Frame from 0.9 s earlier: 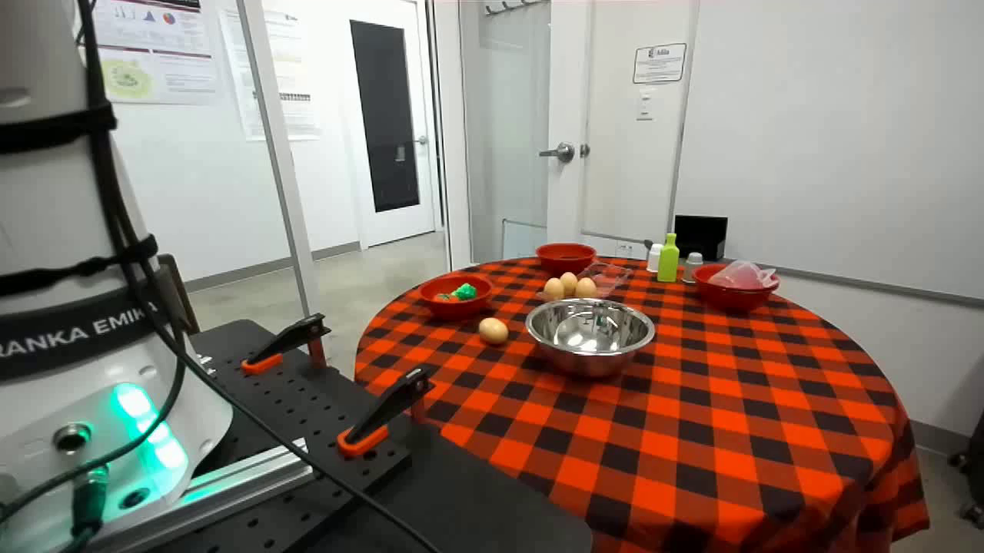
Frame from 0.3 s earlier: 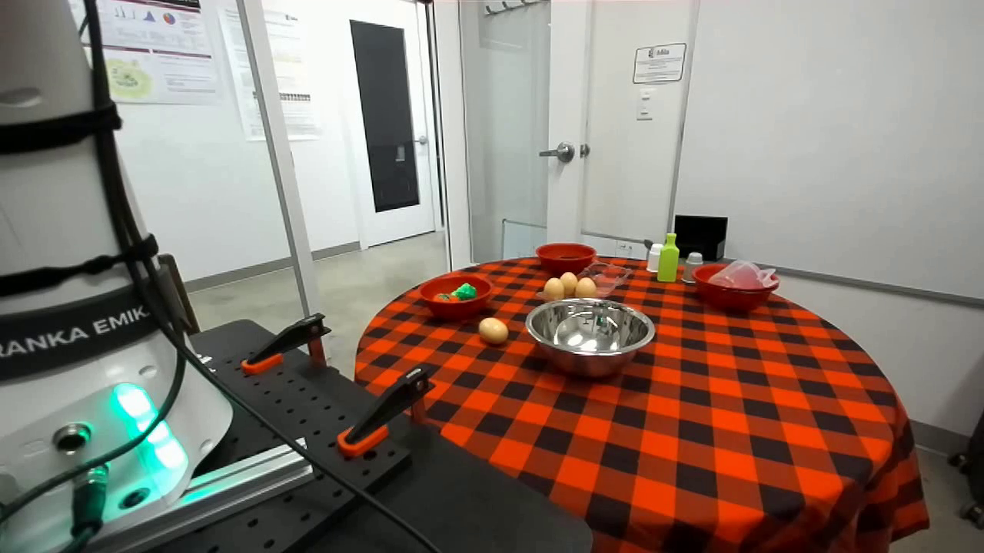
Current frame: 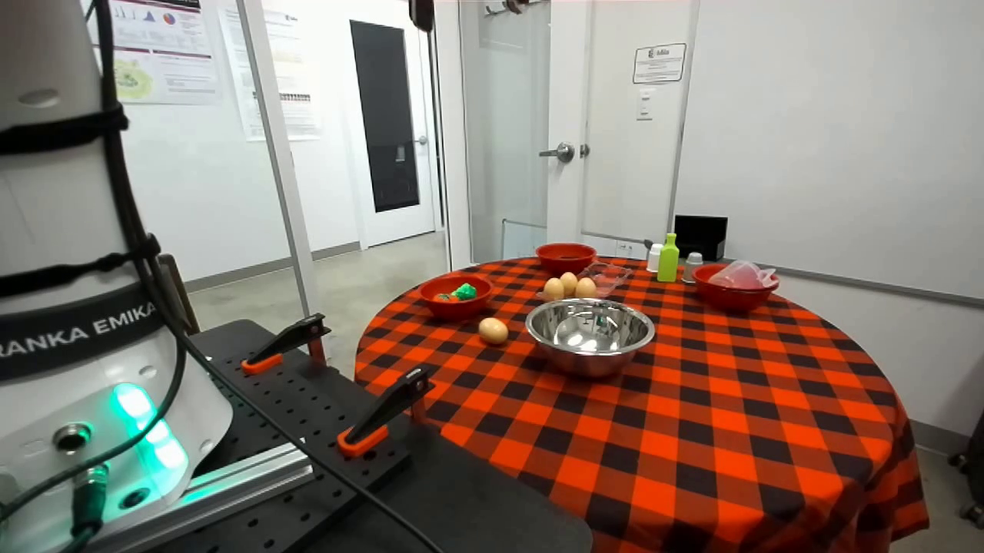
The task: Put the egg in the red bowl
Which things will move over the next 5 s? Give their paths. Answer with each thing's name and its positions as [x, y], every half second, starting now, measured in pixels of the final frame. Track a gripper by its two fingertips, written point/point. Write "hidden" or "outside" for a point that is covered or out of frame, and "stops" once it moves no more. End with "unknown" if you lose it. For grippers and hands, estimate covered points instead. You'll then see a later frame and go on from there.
gripper: [521, 13]/[434, 33] [531, 94]/[452, 99] [517, 159]/[457, 165] [500, 214]/[456, 220] [504, 250]/[465, 255] [516, 282]/[478, 285] [514, 309]/[476, 311] [520, 316]/[483, 319] [519, 327]/[483, 330] [518, 328]/[483, 331] [510, 339]/[486, 340]

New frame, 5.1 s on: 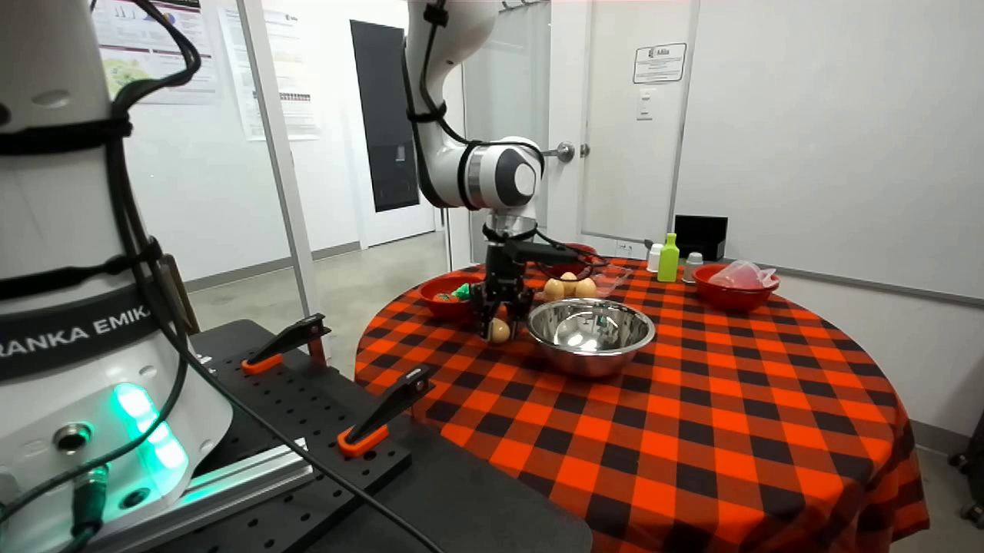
brown egg: [495, 330] [498, 323] [483, 274] [440, 236] [420, 244] [422, 256] [438, 265] [461, 274] [475, 283] [477, 295] [477, 298]
gripper: [509, 339]/[487, 341] [511, 335]/[492, 336] [503, 287]/[482, 287] [454, 245]/[435, 245] [430, 251]/[412, 252] [433, 265]/[417, 266] [448, 271]/[434, 273] [471, 282]/[457, 285] [487, 290]/[473, 293] [495, 278]/[469, 283] [503, 243]/[475, 247]

